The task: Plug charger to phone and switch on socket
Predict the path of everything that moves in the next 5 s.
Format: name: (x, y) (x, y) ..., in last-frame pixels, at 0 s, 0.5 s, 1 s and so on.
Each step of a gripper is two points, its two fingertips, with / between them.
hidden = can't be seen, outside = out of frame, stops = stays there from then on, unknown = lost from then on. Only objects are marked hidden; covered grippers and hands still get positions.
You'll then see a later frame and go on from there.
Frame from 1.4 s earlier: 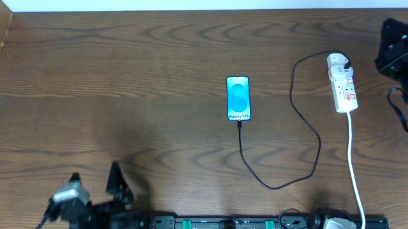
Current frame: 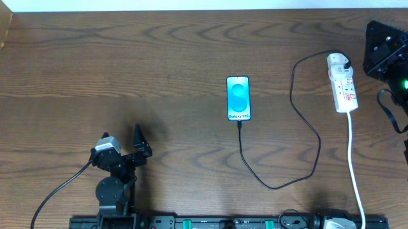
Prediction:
right gripper: (368, 24)/(373, 21) (360, 25)/(364, 22) (352, 26)/(356, 23) (348, 26)/(351, 23) (362, 30)/(367, 27) (381, 35)/(385, 32) (391, 35)/(396, 32) outside outside outside (378, 176)/(384, 176)

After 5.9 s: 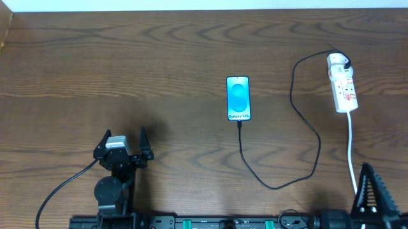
right gripper: (364, 163)/(368, 163) (362, 164)/(401, 168) (348, 139)/(395, 146) (338, 132)/(379, 139) (330, 125)/(367, 134) (325, 120)/(361, 127) (321, 119)/(354, 125) (314, 124)/(354, 128) stops

